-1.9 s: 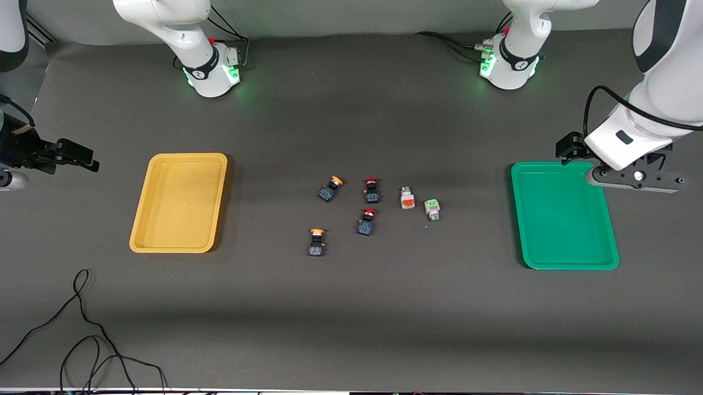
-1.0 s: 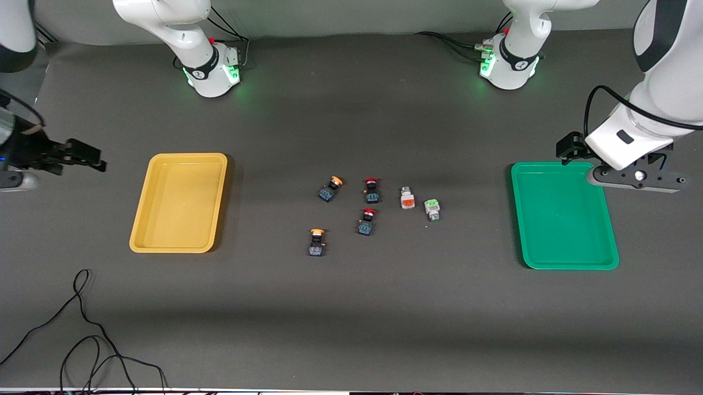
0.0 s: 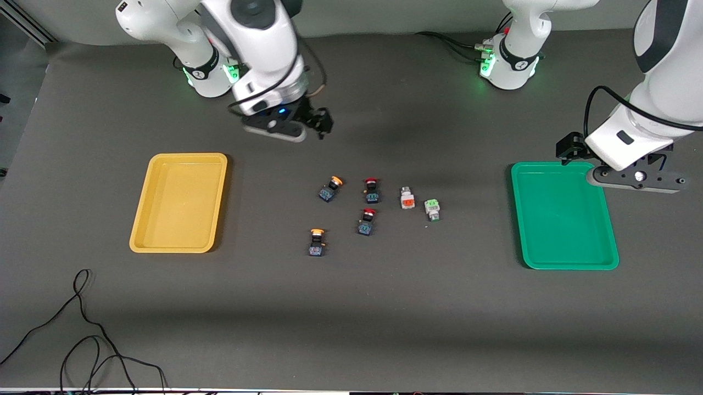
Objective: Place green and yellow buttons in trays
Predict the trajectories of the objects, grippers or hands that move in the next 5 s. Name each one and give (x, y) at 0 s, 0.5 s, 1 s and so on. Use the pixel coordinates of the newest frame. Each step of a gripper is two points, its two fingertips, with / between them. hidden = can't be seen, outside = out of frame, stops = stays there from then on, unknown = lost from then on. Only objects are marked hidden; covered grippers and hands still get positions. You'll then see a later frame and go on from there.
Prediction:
yellow-capped black button: (331, 189) (331, 189) (331, 189) (331, 189) (330, 188) (330, 187) (309, 172) (187, 187) (161, 194) (155, 202) (164, 209)
robot's left gripper: (565, 162)/(614, 165) (537, 171)/(580, 174) (482, 196)/(520, 195) (445, 211)/(478, 209) (427, 209)/(456, 206) (418, 210)/(445, 208) (424, 210)/(436, 209) (443, 206)/(456, 204) (502, 192)/(518, 191) (579, 209)/(597, 211) (588, 218)/(603, 221)
robot's right gripper: (286, 129)/(320, 137) (293, 143)/(323, 153) (306, 175)/(331, 183) (313, 186)/(337, 194) (314, 191)/(334, 197) (316, 196)/(328, 200) (291, 177)/(306, 182) (175, 196)/(192, 196) (120, 210)/(134, 208) (156, 209)/(168, 207) (145, 222)/(171, 216)

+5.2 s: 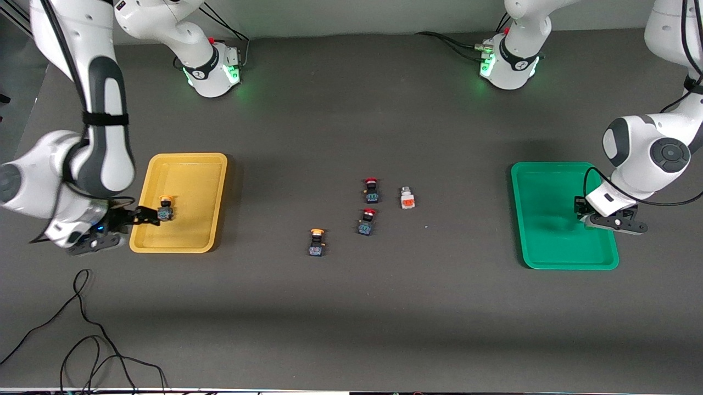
yellow-capped black button: (316, 242) (316, 242) (316, 242) (316, 242) (316, 242) (316, 242) (311, 233) (244, 218) (181, 213) (179, 208) (189, 207)
robot's left gripper: (580, 217)/(595, 220) (575, 213)/(589, 213) (572, 212)/(596, 212) (569, 203)/(603, 205) (509, 199)/(543, 199) (428, 200)/(459, 198) (407, 205)/(436, 202) (402, 207)/(430, 204) (400, 208)/(424, 206) (409, 208)/(414, 207) (410, 208)/(413, 207)
robot's right gripper: (129, 229)/(158, 222) (172, 236)/(206, 232) (283, 234)/(315, 238) (293, 253)/(324, 257) (301, 257)/(326, 259) (310, 256)/(323, 257) (303, 247)/(316, 248) (251, 230)/(266, 228) (167, 225)/(182, 222) (173, 217)/(185, 215) (183, 218)/(199, 215)

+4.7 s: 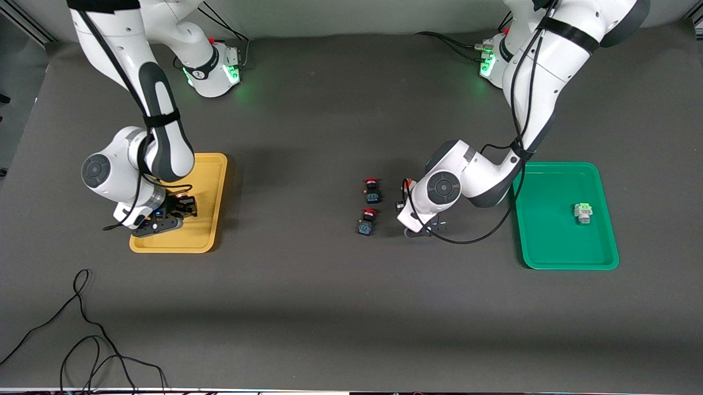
orange and white button: (410, 193) (409, 192) (409, 190) (409, 189) (410, 189) hidden hidden hidden hidden hidden (545, 204)
robot's left gripper: (411, 208)/(412, 208) (408, 206)/(418, 204) (410, 201)/(436, 189) (414, 199)/(436, 183) (406, 203)/(427, 185) (400, 199)/(420, 181) (403, 193)/(414, 185) (428, 191)/(443, 186) (510, 188)/(529, 189) (553, 195)/(570, 198) (537, 200)/(552, 203)
robot's right gripper: (181, 217)/(193, 214) (183, 220)/(204, 215) (167, 218)/(196, 210) (131, 202)/(167, 194) (97, 186)/(136, 181) (61, 177)/(101, 176) (59, 176)/(99, 175) stops

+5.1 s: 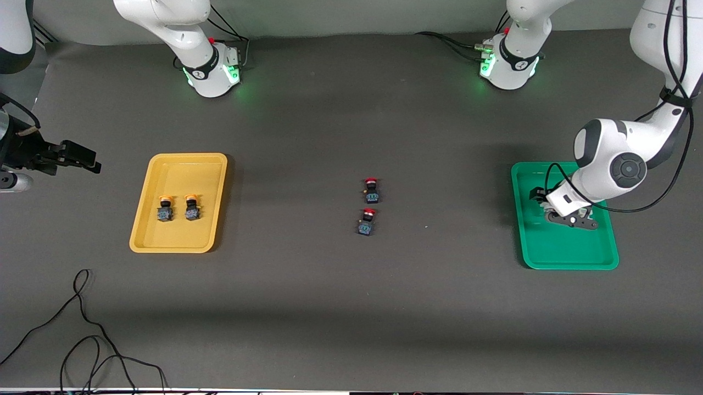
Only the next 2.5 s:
robot's left gripper: (538, 202)/(553, 204) (535, 203)/(559, 208) (569, 189)/(607, 193) (592, 157)/(642, 163) (586, 157)/(634, 164) (579, 158)/(627, 165)

